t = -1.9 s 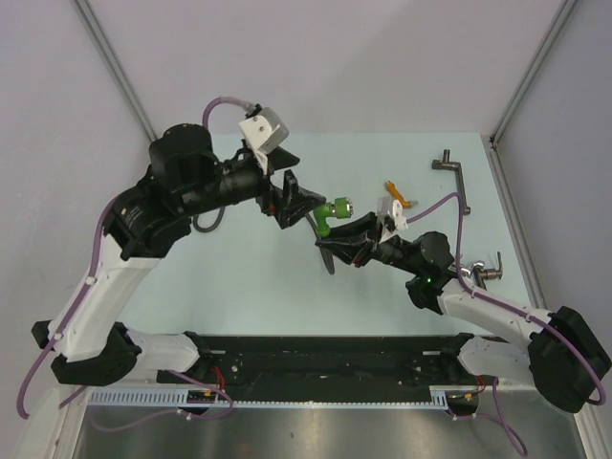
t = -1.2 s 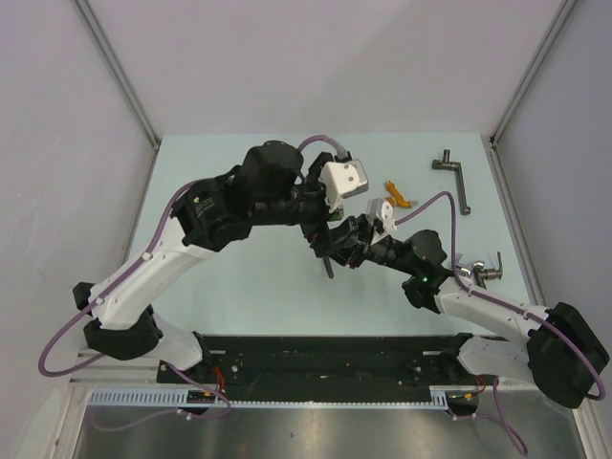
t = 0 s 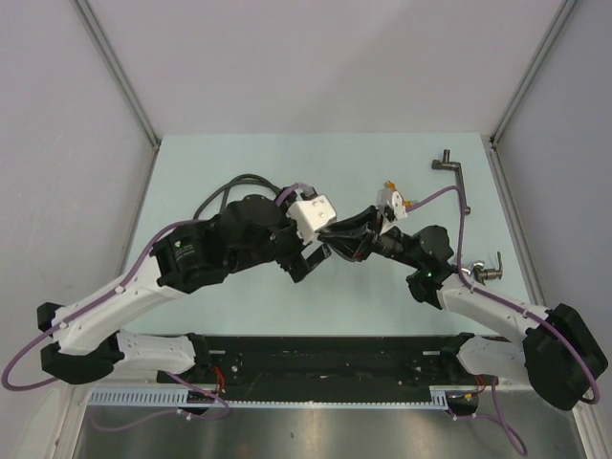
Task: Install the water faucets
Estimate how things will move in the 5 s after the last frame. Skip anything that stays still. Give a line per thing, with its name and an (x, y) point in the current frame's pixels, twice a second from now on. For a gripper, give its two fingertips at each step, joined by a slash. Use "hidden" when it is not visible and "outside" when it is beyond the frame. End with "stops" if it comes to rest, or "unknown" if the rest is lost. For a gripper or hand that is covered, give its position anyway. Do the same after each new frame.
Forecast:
green faucet: hidden (298, 216) (298, 217) (297, 218) (295, 220) (283, 209) (290, 204) (306, 214) (307, 221) (300, 228) (301, 254)
robot's left gripper: (301, 219)/(323, 254) (257, 204)/(290, 228) (277, 221)/(307, 234) (291, 220)/(300, 223) (291, 223)/(300, 234) (273, 206)/(284, 215) (284, 204)/(296, 211) (301, 218)/(313, 225) (302, 218)/(314, 226) (293, 224)/(303, 236) (302, 249)/(306, 266)
robot's right gripper: (318, 234)/(320, 229) (320, 232)/(322, 227) (321, 233)/(322, 227) (320, 234)/(322, 228) (318, 242)/(318, 237) (322, 248)/(322, 222) (305, 249)/(319, 222) (308, 238)/(323, 219) (312, 231)/(320, 223) (310, 240)/(313, 232) (306, 273)/(304, 263)

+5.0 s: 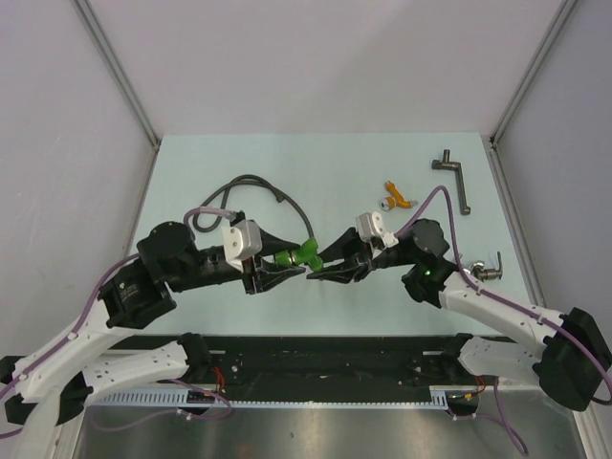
green faucet: (301, 254) (293, 234) (290, 228) (293, 231) (298, 243) (300, 242) (300, 208) (320, 205) (331, 214) (336, 216) (338, 216)
dark grey flexible hose: (260, 222) (260, 222) (260, 222) (260, 222) (260, 222) (261, 224) (266, 226) (278, 232) stops
robot's left gripper: (303, 250)/(307, 268) (289, 228)/(298, 242) (285, 224)/(295, 236) (288, 227)/(298, 239) (296, 234)/(303, 249) (298, 245)/(304, 263) (247, 212)/(278, 242) (175, 216)/(213, 218) (151, 233)/(189, 228) (149, 234)/(185, 228) (138, 236)/(173, 227)
robot's right gripper: (306, 274)/(304, 265) (301, 273)/(304, 242) (289, 256)/(300, 233) (295, 242)/(299, 235) (300, 255)/(300, 248) (306, 273)/(303, 266) (308, 235)/(309, 229) (331, 226)/(335, 223) (331, 242)/(334, 242) (345, 225)/(367, 227) (427, 181)/(464, 187)

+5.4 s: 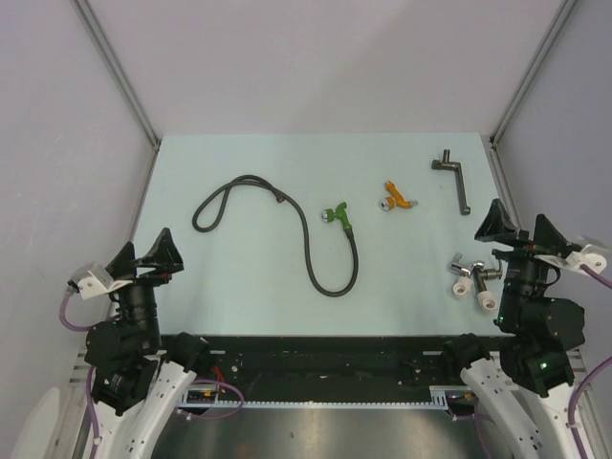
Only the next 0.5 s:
robot's right gripper: (495, 198)/(537, 211) (484, 210)/(525, 225)

